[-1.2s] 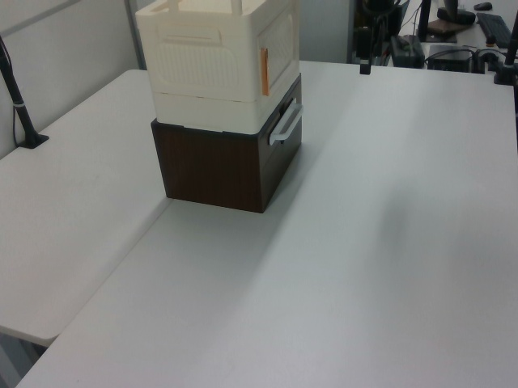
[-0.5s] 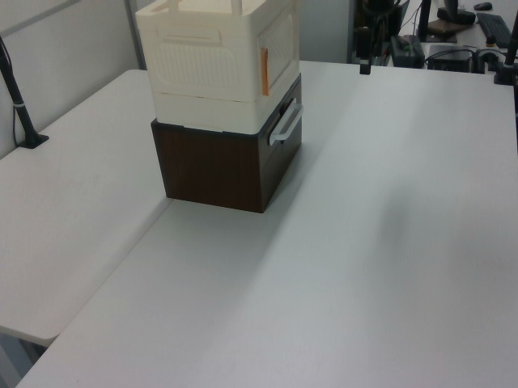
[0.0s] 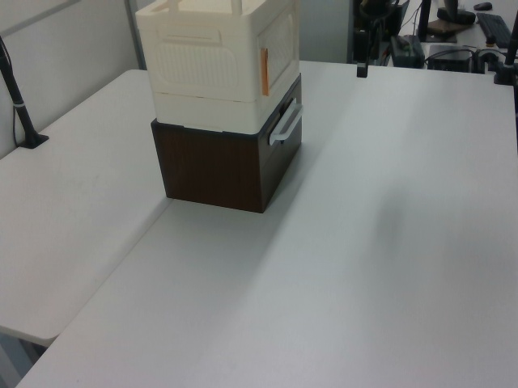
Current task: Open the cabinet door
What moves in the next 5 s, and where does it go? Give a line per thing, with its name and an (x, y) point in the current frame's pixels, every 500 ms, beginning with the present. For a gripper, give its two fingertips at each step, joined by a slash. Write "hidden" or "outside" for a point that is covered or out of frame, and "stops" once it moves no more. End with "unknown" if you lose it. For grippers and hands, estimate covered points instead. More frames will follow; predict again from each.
cream cabinet door with orange handle: (278, 51) (278, 51) (278, 51) (278, 51) (278, 51) (278, 51) (278, 51) (278, 51) (282, 51) (294, 53) (302, 53)
gripper: (372, 59)/(362, 76) (338, 55)/(327, 72) (303, 50)/(292, 67) (288, 42)/(275, 57) (280, 52)/(270, 63) (277, 52)/(270, 64) (269, 53)/(262, 65) (267, 58)/(264, 63) (275, 63)/(273, 67) (312, 64)/(308, 74) (353, 31)/(349, 49)

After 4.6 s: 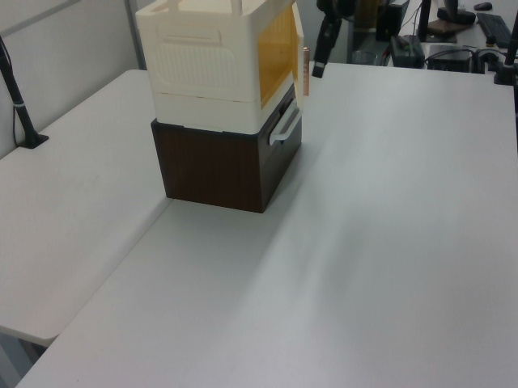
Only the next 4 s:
cream cabinet door with orange handle: (298, 53) (303, 53) (307, 53) (307, 53) (339, 40) (349, 31) stops
gripper: (322, 62)/(317, 74) (354, 20)/(349, 38) (314, 3)/(307, 20) (300, 35)/(293, 52) (342, 27)/(342, 46) (352, 47)/(352, 65) (359, 62)/(355, 81) (366, 62)/(358, 79) (366, 64)/(358, 81)

